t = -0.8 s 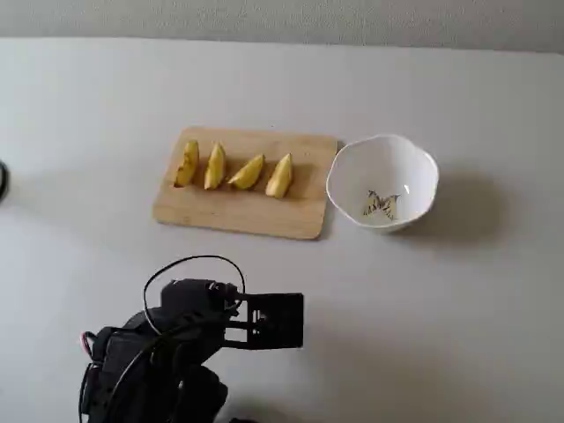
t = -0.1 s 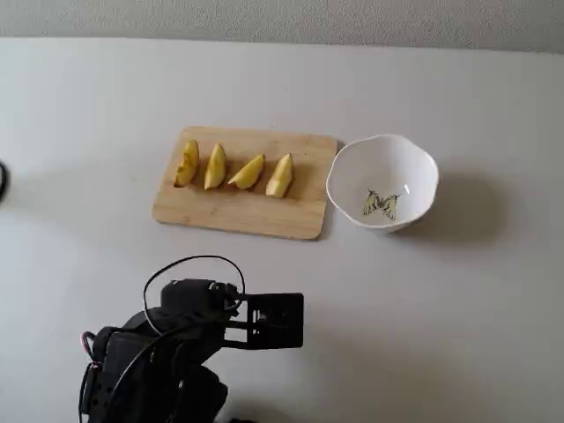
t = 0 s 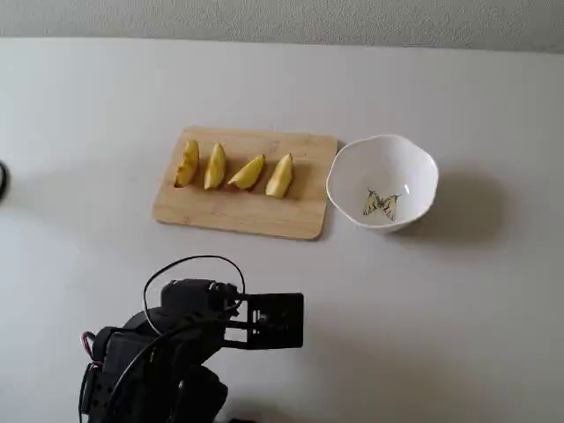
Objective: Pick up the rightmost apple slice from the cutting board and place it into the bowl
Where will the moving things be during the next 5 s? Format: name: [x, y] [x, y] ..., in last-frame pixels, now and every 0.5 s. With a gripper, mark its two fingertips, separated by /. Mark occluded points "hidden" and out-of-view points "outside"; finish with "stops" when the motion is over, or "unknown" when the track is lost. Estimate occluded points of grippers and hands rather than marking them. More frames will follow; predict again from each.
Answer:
yellow apple slice: [280, 176] [280, 176] [280, 176] [280, 176] [280, 176] [280, 176] hidden [280, 176] [284, 182] [282, 196] [281, 199]
black robot gripper: [203, 342]/[196, 340] [203, 342]/[196, 340] [201, 341]/[194, 340] [200, 338]/[192, 337] [199, 317]/[192, 313] [254, 223]/[242, 215] [292, 197]/[268, 184] [303, 195]/[271, 180] [298, 188]/[268, 176] [296, 199]/[268, 185] [293, 206]/[269, 192]

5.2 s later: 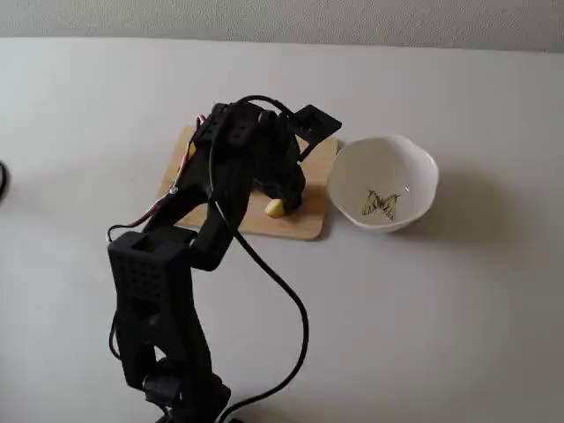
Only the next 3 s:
yellow apple slice: [281, 197] [284, 197] [342, 152] [391, 163] [372, 191] stops
black robot gripper: [292, 207]/[271, 194] [295, 207]/[274, 193] [347, 164]/[330, 150] [393, 176]/[379, 160] [384, 196]/[367, 176] [172, 183]/[159, 172] [199, 297]/[189, 292]

